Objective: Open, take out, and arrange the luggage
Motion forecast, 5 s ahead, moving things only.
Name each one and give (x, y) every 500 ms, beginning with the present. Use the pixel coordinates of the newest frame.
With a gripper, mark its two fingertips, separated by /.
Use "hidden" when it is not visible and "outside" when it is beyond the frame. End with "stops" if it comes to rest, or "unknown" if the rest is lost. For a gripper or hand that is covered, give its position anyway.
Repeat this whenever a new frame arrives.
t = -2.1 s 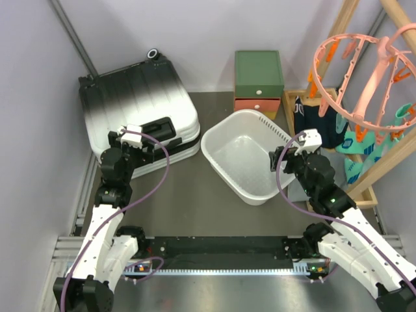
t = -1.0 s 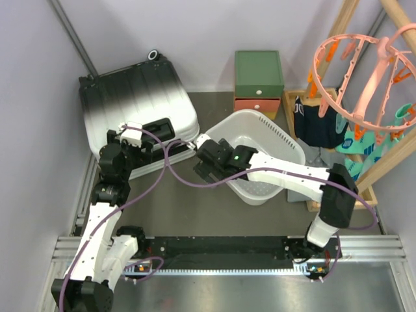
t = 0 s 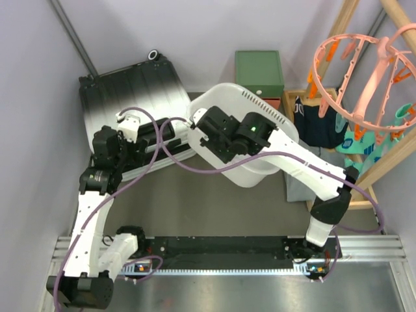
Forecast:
white plastic basket: (242, 134) (246, 72) (262, 34) (264, 37) (263, 48) stops
black and white suitcase: (140, 118) (140, 118) (140, 118) (140, 118) (140, 118) (140, 118) (140, 118) (141, 119) (147, 123) (156, 129) (177, 143)
robot's left gripper: (116, 144)/(141, 151) (116, 145)/(140, 152) (116, 144)/(140, 151) (115, 143)/(140, 150) (115, 143)/(140, 150) (112, 141)/(137, 148) (100, 131)/(127, 134) (90, 135)/(116, 134) (95, 135)/(120, 135) (102, 134)/(127, 135) (107, 128)/(129, 128)
robot's right gripper: (222, 154)/(224, 151) (219, 102)/(221, 98) (243, 59)/(244, 55) (254, 75)/(255, 72) (257, 70)/(260, 57) (237, 65)/(250, 38) (171, 117)/(176, 88) (154, 153)/(153, 130) (156, 146)/(154, 135) (175, 154)/(174, 146) (196, 176)/(196, 167)

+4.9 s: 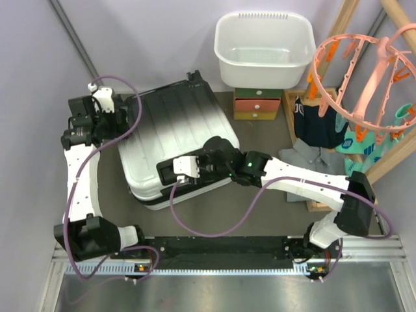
black and white suitcase: (176, 142) (186, 150) (186, 150) (186, 153) (163, 153) (159, 152) (156, 150) (156, 150) (150, 144) (140, 136) (140, 136)
robot's left gripper: (106, 129)/(129, 129) (110, 103)/(130, 105) (126, 96)/(140, 99) (136, 110)/(145, 115) (101, 133)/(112, 137) (78, 142)/(94, 144) (81, 137)/(101, 142) (96, 155)/(112, 167) (99, 153)/(117, 164) (95, 144)/(115, 150) (76, 158)/(98, 172)
robot's right gripper: (195, 173)/(194, 164) (215, 180)/(218, 172) (240, 187)/(240, 187) (247, 176)/(247, 176) (232, 148)/(232, 148) (216, 124)/(219, 123) (220, 147)/(225, 143) (214, 179)/(219, 172) (209, 160)/(214, 157) (202, 138)/(209, 134) (201, 168)/(210, 160)

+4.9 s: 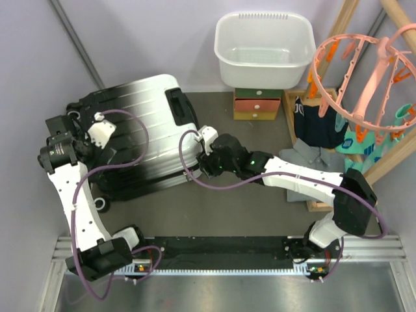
robot's left gripper: (77, 157)/(100, 170) (74, 175)/(87, 195) (87, 176)/(95, 193) (89, 175)/(96, 190) (90, 172)/(96, 186) (91, 171)/(97, 183) stops
robot's right gripper: (202, 167)/(210, 159) (199, 173)/(208, 165) (196, 170)/(204, 164) (193, 175)/(201, 169) (190, 178)/(198, 173) (190, 174)/(197, 171) (193, 170)/(193, 170) (199, 167)/(199, 167) (206, 162)/(206, 162) (211, 152)/(211, 152) (206, 141)/(206, 141)

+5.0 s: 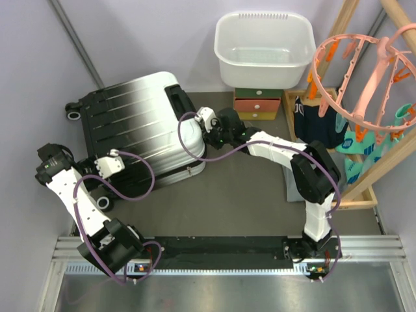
robot's left gripper: (94, 172)/(99, 183) (84, 163)/(101, 180) (76, 141)/(80, 141) (80, 147)/(84, 147) (80, 120)/(83, 120) (66, 108)/(82, 108) (172, 107)/(184, 111) (178, 128)/(190, 133) (181, 130)/(188, 134) (182, 131)/(188, 134) (179, 147)/(184, 152)
robot's right gripper: (206, 141)/(206, 141) (204, 142)/(204, 142) (203, 143)/(203, 143) (204, 145)/(204, 145) (194, 164)/(194, 163) (187, 174)/(187, 174) (178, 179)/(178, 179) (178, 180)/(178, 180) (180, 180)/(180, 180) (181, 178)/(181, 178) (189, 171)/(189, 171)

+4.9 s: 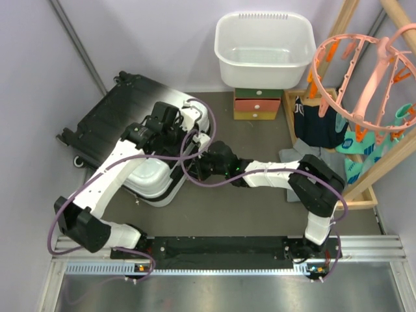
black and white suitcase: (136, 138) (138, 146) (139, 149) (139, 150) (139, 150) (139, 150) (139, 150) (146, 148) (144, 148) (133, 146) (124, 144)
robot's left gripper: (179, 144)/(185, 149) (172, 162)/(176, 168) (167, 170)/(170, 177) (164, 172)/(167, 180) (160, 163)/(167, 182) (96, 130)/(100, 131) (72, 175)/(72, 175) (77, 153)/(77, 153) (83, 121)/(83, 121) (78, 111)/(96, 119) (116, 145)/(125, 160)
robot's right gripper: (187, 172)/(187, 172) (210, 155)/(210, 155) (215, 150)/(216, 150) (205, 140)/(205, 139) (198, 136)/(198, 136) (197, 137)/(197, 137) (198, 138)/(198, 138) (205, 151)/(205, 151) (186, 183)/(186, 183) (185, 179)/(185, 179) (174, 177)/(174, 177)

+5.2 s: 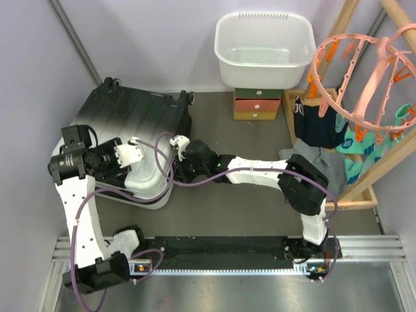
black and white suitcase: (124, 144) (125, 136) (128, 124) (128, 123) (128, 123) (128, 124) (127, 127) (124, 134) (122, 136) stops
robot's left gripper: (111, 155)/(117, 169) (105, 153)/(113, 167) (113, 131)/(123, 144) (122, 141)/(128, 157) (124, 148)/(128, 165) (126, 153)/(127, 158) (124, 154)/(125, 163) (123, 161)/(124, 170) (123, 162)/(124, 171) (119, 156)/(123, 181) (99, 137)/(108, 141)
robot's right gripper: (174, 177)/(174, 177) (172, 174)/(172, 174) (179, 151)/(179, 151) (179, 150)/(179, 150) (179, 150)/(179, 150) (179, 151)/(179, 151) (183, 144)/(184, 144) (190, 118)/(190, 118) (187, 107)/(187, 107) (185, 109)/(185, 109) (184, 111)/(184, 111)

